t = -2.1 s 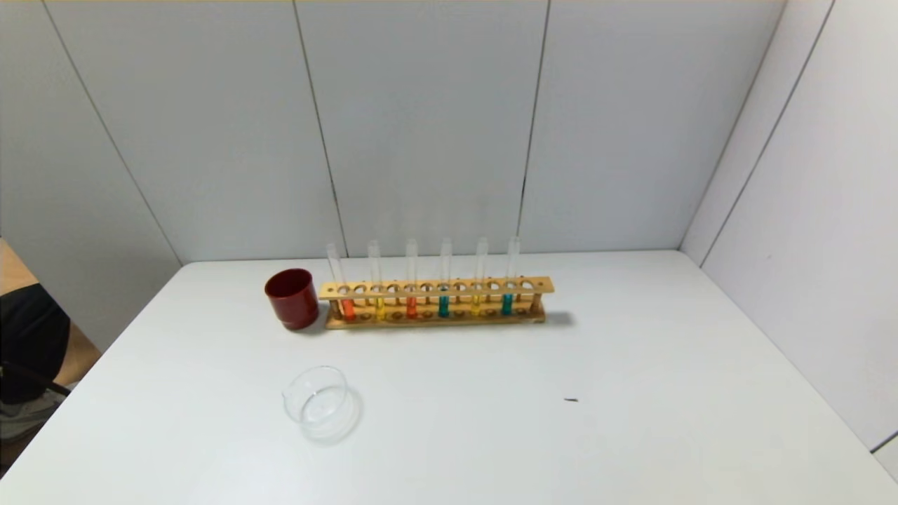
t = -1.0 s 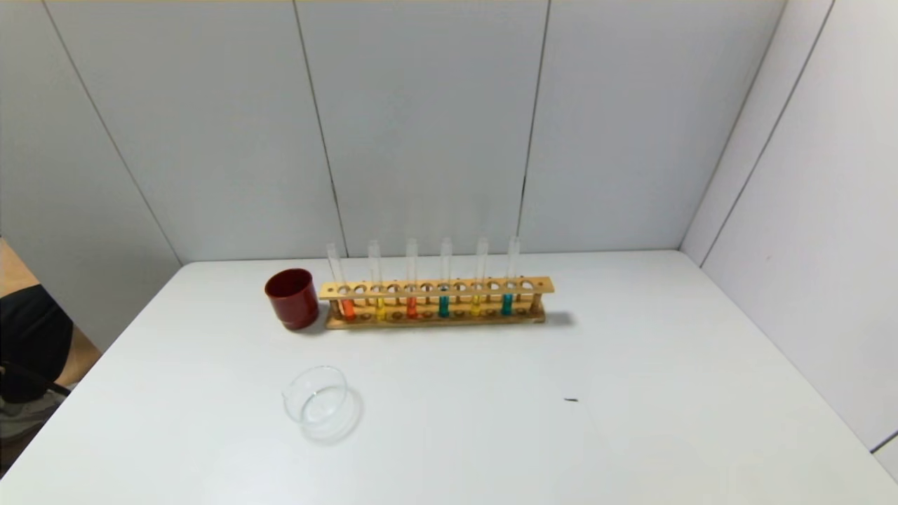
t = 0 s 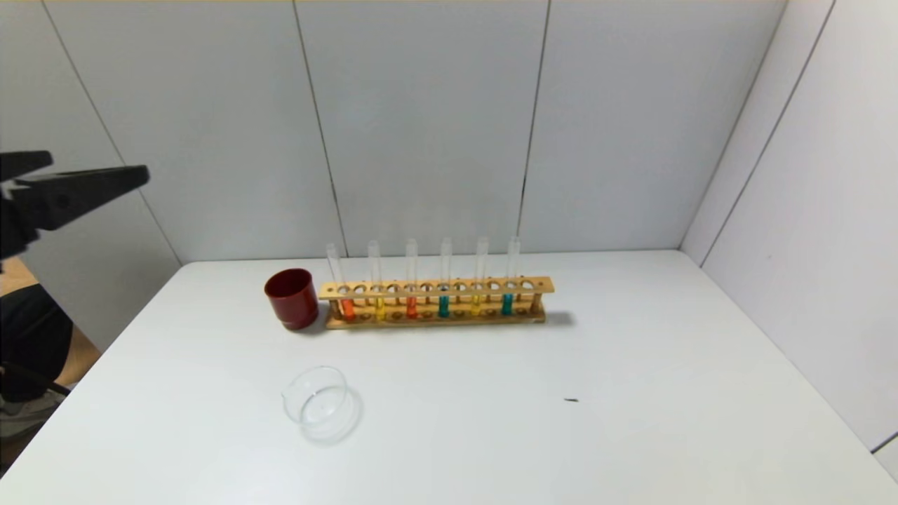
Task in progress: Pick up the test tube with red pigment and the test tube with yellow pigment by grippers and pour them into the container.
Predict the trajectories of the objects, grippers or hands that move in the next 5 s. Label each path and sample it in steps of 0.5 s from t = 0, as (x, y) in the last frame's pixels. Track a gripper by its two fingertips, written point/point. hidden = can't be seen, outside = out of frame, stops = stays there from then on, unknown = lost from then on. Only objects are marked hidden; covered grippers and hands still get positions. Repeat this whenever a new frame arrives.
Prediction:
test tube with red pigment: (341, 283) (341, 283) (341, 283) (341, 283) (341, 283) (341, 283) (339, 279) (323, 244) (276, 192) (219, 250) (215, 287)
robot's left gripper: (42, 162)/(129, 173) (189, 220)/(254, 225) (260, 248)/(315, 254) (296, 260)/(345, 267) (306, 258)/(353, 263) (326, 262)/(357, 266) (343, 263)/(350, 264) (330, 234)/(338, 235) (280, 153)/(290, 154) (220, 228)/(230, 234) (222, 271)/(232, 279)

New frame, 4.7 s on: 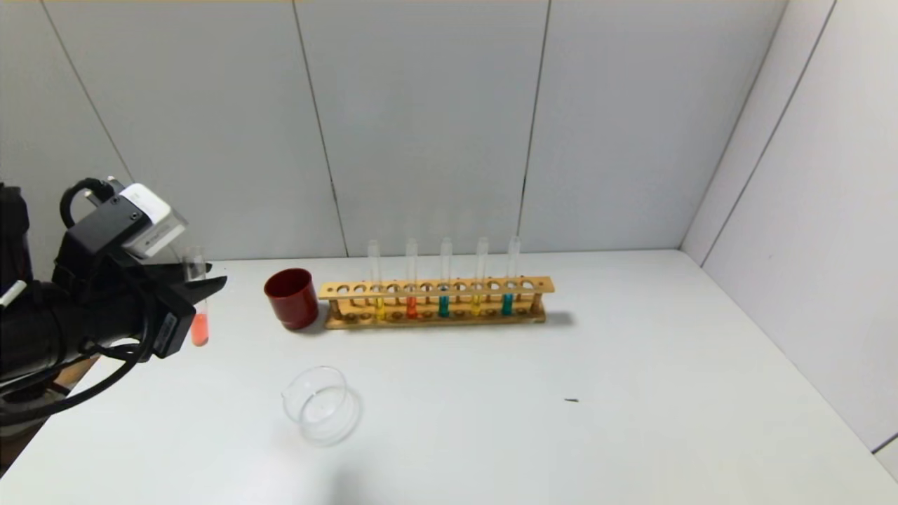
test tube with red pigment: (198, 296) (229, 279) (240, 292) (250, 307) (259, 321) (260, 328) (258, 324) (266, 319) (273, 318) (279, 313) (286, 307)
robot's left gripper: (210, 271)/(220, 279) (240, 266)/(249, 274) (252, 294)/(259, 303) (265, 302)/(271, 312) (283, 312)/(288, 322) (278, 336)/(282, 346) (277, 327)/(279, 337) (290, 321)/(290, 330) (296, 325)/(295, 334) (300, 322)/(299, 331) (305, 315)/(303, 323)

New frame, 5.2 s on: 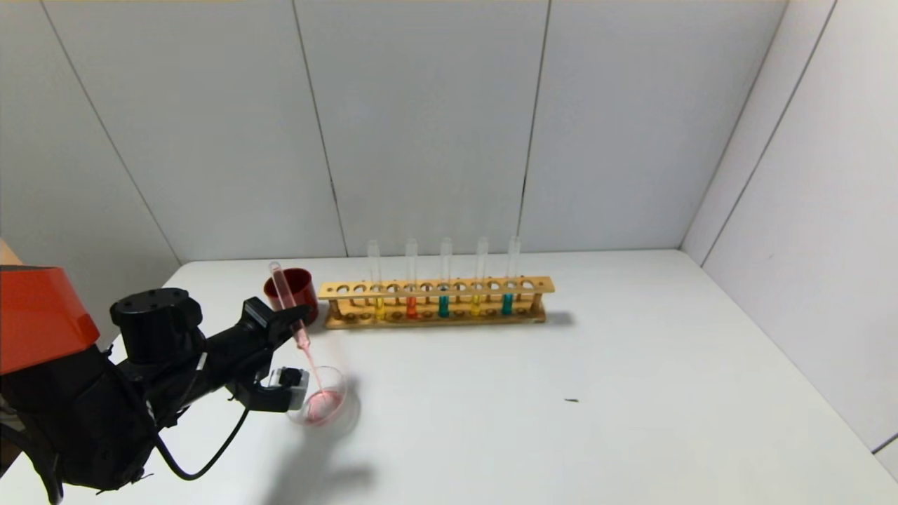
test tube with red pigment: (289, 304) (290, 300) (290, 296) (290, 289) (287, 278) (284, 273) (236, 245) (211, 217) (205, 197) (235, 214) (266, 231)
robot's left gripper: (309, 315)/(307, 323) (303, 315)/(301, 323) (309, 310)/(306, 317) (309, 305)/(306, 311) (308, 295)/(305, 300) (305, 295)/(302, 299) (281, 264)/(281, 272) (201, 203)/(209, 212) (206, 182)/(218, 185) (252, 204)/(262, 206) (282, 213)/(291, 215)

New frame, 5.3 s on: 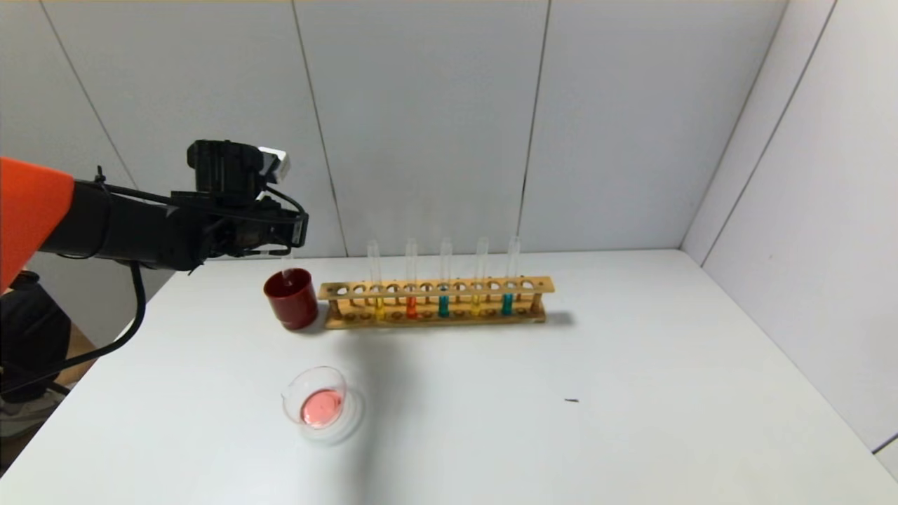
test tube with red pigment: (282, 240) (287, 252) (291, 265) (295, 274) stops
test tube with yellow pigment: (377, 281) (377, 281) (377, 281) (377, 281) (377, 281) (377, 281) (377, 281) (377, 281) (377, 281) (375, 270) (366, 243)
robot's left gripper: (290, 222)/(298, 224) (297, 245)/(306, 246) (294, 254)/(309, 256) (274, 244)/(322, 253) (265, 207)/(322, 219) (301, 220)/(360, 232) (338, 243)/(393, 253) (355, 250)/(403, 260) (373, 254)/(389, 257) (374, 245)/(384, 247) (369, 218)/(378, 219)

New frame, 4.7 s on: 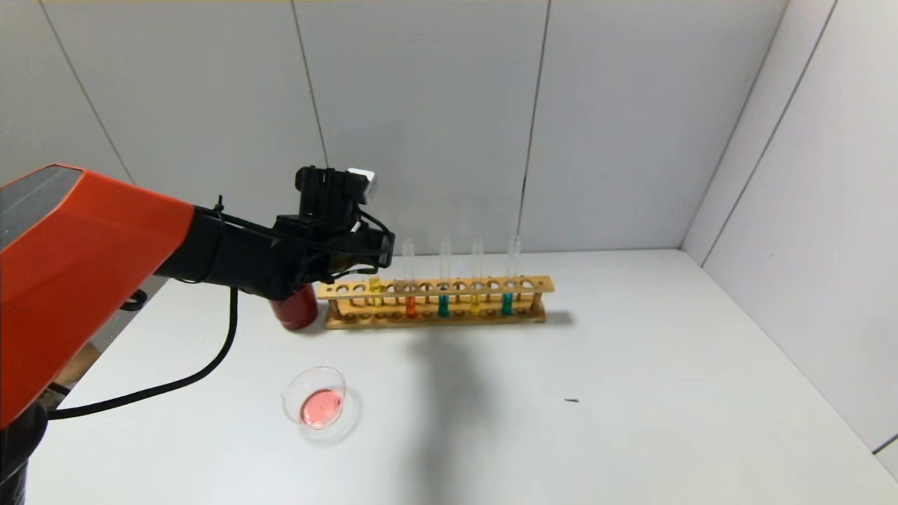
test tube with yellow pigment: (373, 264) (359, 226) (320, 231) (263, 271) (244, 280) (253, 300) (262, 314) (265, 317) (273, 310) stops
robot's left gripper: (373, 236)/(382, 238) (362, 196)/(372, 198) (328, 208)/(338, 212) (259, 261)/(270, 268) (266, 274)/(273, 285) (278, 300)/(281, 312) (286, 318)/(286, 330) (294, 327)/(291, 339) (303, 325)/(299, 335) stops

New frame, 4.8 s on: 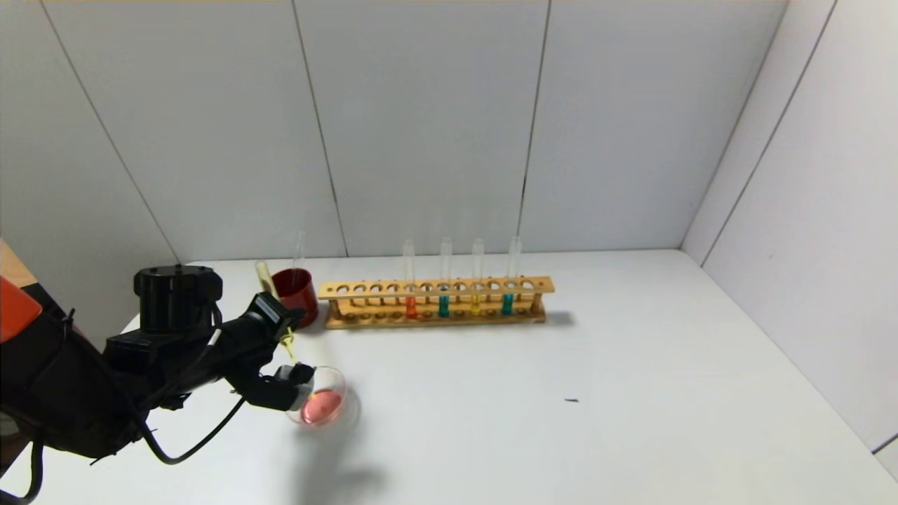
test tube with yellow pigment: (275, 303) (274, 304) (274, 299) (275, 293) (273, 283) (265, 270) (223, 223) (200, 190) (238, 207) (258, 224) (274, 251)
robot's left gripper: (304, 319)/(299, 328) (303, 324)/(297, 332) (303, 317)/(297, 325) (303, 312)/(297, 320) (303, 303)/(298, 311) (298, 287)/(293, 295) (231, 196)/(234, 208) (209, 178)/(221, 185) (241, 180)/(252, 182) (261, 201)/(271, 202) (275, 231)/(284, 233)

